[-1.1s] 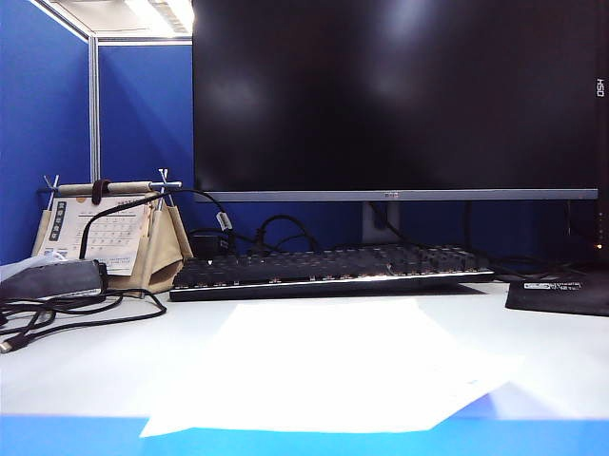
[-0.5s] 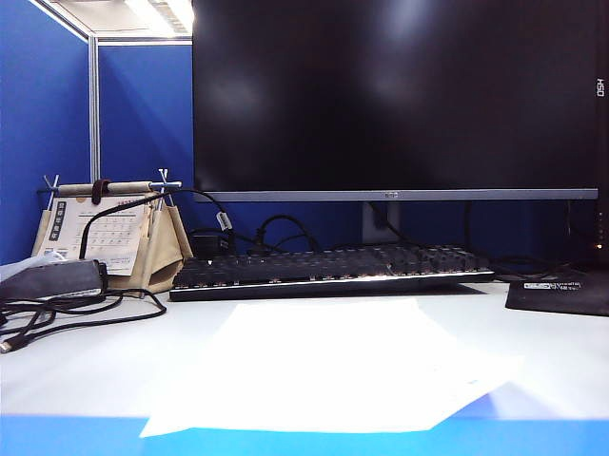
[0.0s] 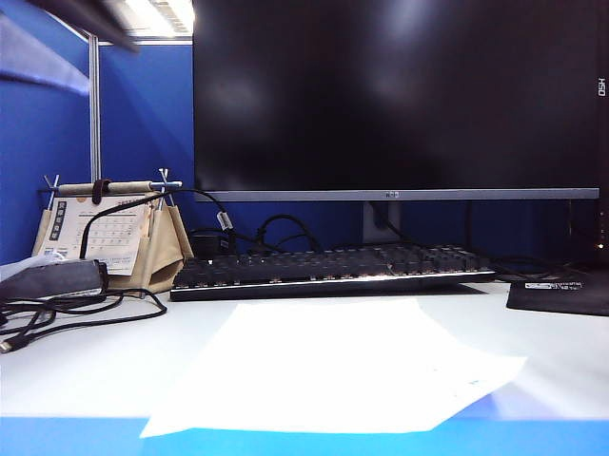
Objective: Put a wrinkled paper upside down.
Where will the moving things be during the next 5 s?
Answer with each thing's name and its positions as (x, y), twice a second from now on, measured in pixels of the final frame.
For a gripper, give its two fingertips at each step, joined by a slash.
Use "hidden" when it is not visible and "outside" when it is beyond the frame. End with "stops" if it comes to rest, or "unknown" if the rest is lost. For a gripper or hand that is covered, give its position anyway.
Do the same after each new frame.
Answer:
wrinkled white paper sheet: (325, 366) (325, 366) (325, 366) (325, 366) (325, 366) (346, 350) (380, 324) (414, 298) (458, 208) (429, 248) (377, 327)
left gripper: (136, 49)/(88, 89) (137, 94)/(83, 130) (143, 91)/(86, 131) (142, 92)/(85, 132) (144, 89)/(88, 131) (145, 88)/(90, 131) (146, 87)/(91, 131) (146, 86)/(92, 131) (148, 82)/(95, 128) (149, 77)/(96, 126) (148, 73)/(95, 125)
right gripper: outside (477, 164)/(513, 204) (452, 251)/(492, 304) (441, 297)/(502, 326) (434, 323)/(491, 347) (445, 308)/(490, 326) (470, 274)/(496, 283) (494, 240)/(502, 240) (517, 120)/(521, 117) (470, 185)/(474, 182) (384, 308)/(388, 305)

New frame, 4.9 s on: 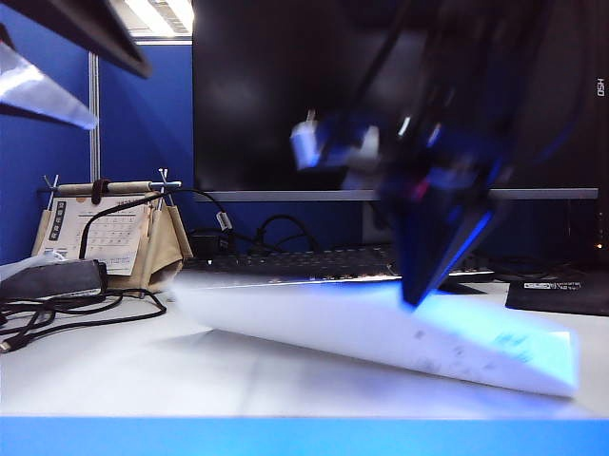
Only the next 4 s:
wrinkled white paper sheet: (390, 328) (340, 325) (352, 327) stops
left gripper: (149, 72)/(96, 123) (144, 74)/(91, 131) (144, 71)/(92, 133) outside (21, 116)/(0, 166) (9, 207)/(0, 252) outside outside outside
right gripper: (410, 307)/(415, 305) (302, 308)/(313, 305) (275, 298)/(316, 300) (367, 151)/(402, 162) (507, 112)/(532, 118) outside outside outside outside

